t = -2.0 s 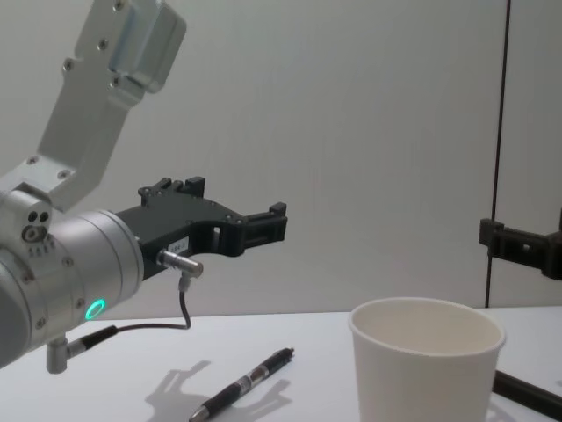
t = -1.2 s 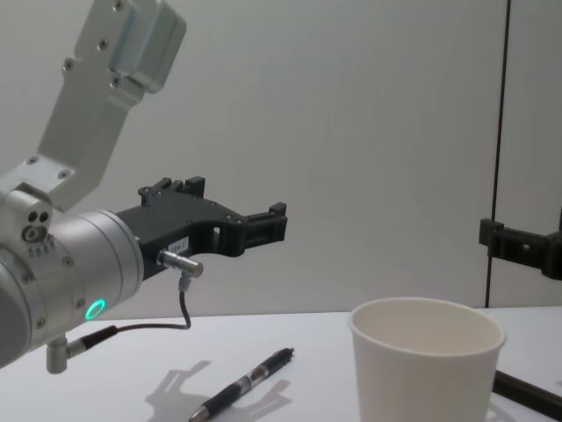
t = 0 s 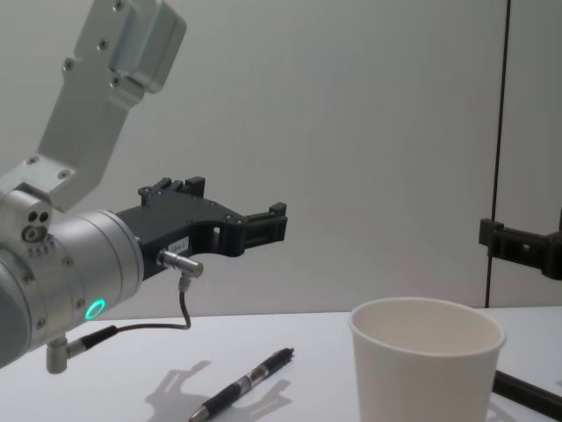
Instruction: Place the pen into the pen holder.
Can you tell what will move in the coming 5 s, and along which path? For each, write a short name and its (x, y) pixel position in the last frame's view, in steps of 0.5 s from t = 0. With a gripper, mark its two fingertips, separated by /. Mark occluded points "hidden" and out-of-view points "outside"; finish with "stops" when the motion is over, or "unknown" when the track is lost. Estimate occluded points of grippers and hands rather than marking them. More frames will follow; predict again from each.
black marker with red ends: (522, 392) (522, 392) (522, 392) (522, 392) (522, 392) (522, 392) (522, 392) (522, 392) (521, 394) (520, 391) (519, 378)
right gripper: (486, 230)/(560, 218) (482, 242)/(556, 229) (475, 270)/(538, 255) (462, 297)/(518, 282) (459, 321)/(512, 309) (457, 345)/(507, 336) (457, 364)/(504, 355) (460, 373)/(501, 363) (469, 375)/(494, 367) (473, 369)/(489, 363) (471, 352)/(488, 346)

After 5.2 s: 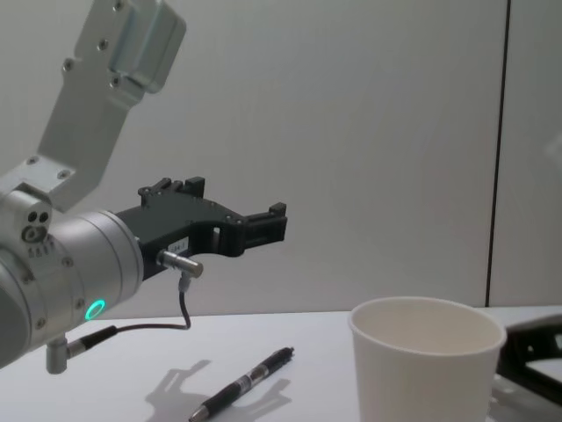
black marker with red ends: (519, 373) (494, 298) (468, 223) (432, 183) (377, 195) (327, 202) (364, 188) (401, 174) (421, 166) (404, 189) (393, 221)
right gripper: (471, 345)/(487, 339) (443, 266)/(460, 260) (415, 187)/(433, 180) (375, 142)/(393, 135) (313, 150)/(332, 142) (257, 152)/(276, 141) (294, 131)/(316, 119) (331, 111)/(356, 98) (355, 100)/(383, 87) (342, 125)/(370, 112) (332, 160)/(359, 147)

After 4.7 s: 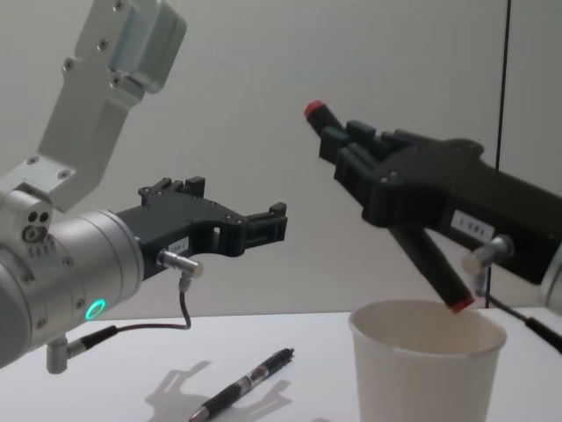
black marker with red ends: (389, 207) (396, 231) (399, 278) (402, 325) (402, 334) stops
left gripper: (198, 186)/(279, 214) (198, 186)/(279, 214) (198, 186)/(279, 214) (198, 186)/(279, 214) (198, 186)/(279, 214) (198, 186)/(279, 214) (191, 207)/(271, 235) (178, 240)/(256, 270) (166, 277)/(243, 307) (168, 315)/(246, 342) (182, 340)/(259, 370)
right gripper: (328, 144)/(356, 131) (335, 171)/(361, 157) (327, 174)/(378, 155) (319, 178)/(396, 152) outside outside outside outside outside outside outside

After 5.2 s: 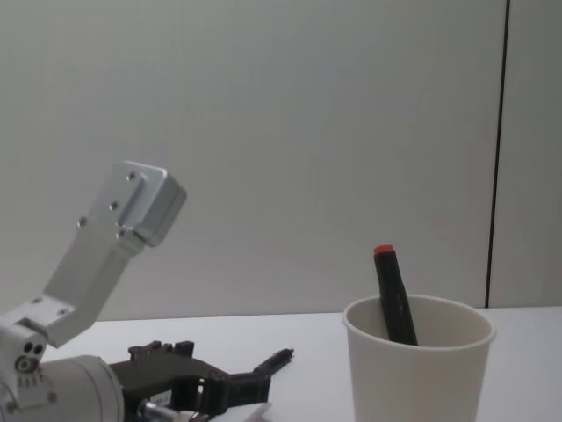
black ballpoint pen: (242, 385) (242, 385) (242, 385) (242, 385) (242, 385) (242, 385) (242, 385) (239, 385) (235, 385) (234, 376) (232, 320)
left gripper: (187, 351)/(264, 381) (188, 366)/(267, 391) (188, 376)/(266, 399) (192, 378)/(262, 399) (198, 380)/(256, 397) (203, 382)/(249, 395) (206, 384)/(245, 394) (211, 385)/(238, 393) (215, 387)/(231, 392) (214, 378)/(230, 383) (211, 322)/(228, 328)

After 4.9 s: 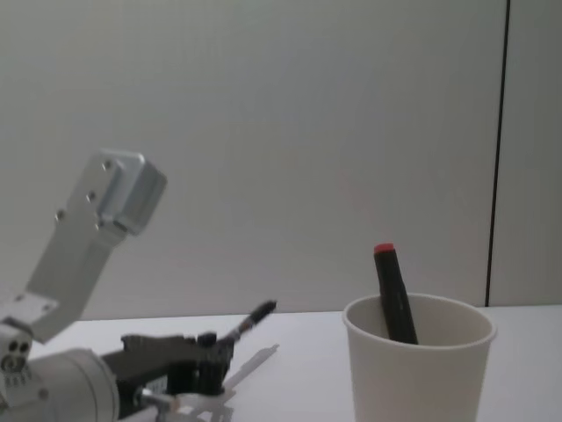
black ballpoint pen: (231, 339) (236, 237) (246, 138) hidden hidden hidden hidden hidden hidden hidden hidden
left gripper: (211, 341)/(227, 347) (215, 240)/(232, 245) (225, 130)/(243, 134) (233, 71)/(250, 73) (241, 12)/(258, 12) (243, 0)/(260, 0) stops

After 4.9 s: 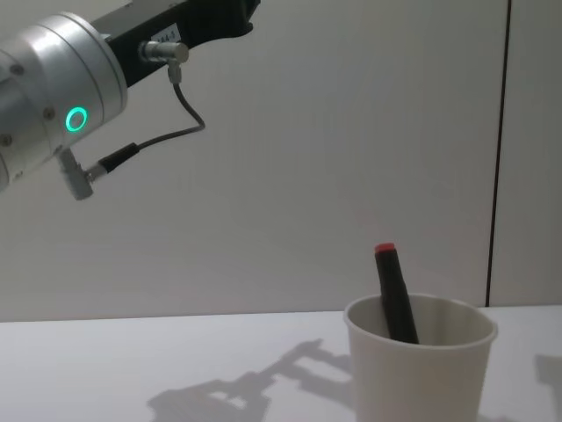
left gripper: (244, 0)/(261, 0) (244, 0)/(261, 0) (244, 0)/(261, 0) (244, 0)/(261, 0) (244, 0)/(261, 0) (244, 0)/(261, 0) (230, 0)/(274, 0) (213, 0)/(292, 0) (208, 0)/(297, 0) (201, 0)/(291, 0) (153, 0)/(243, 9)

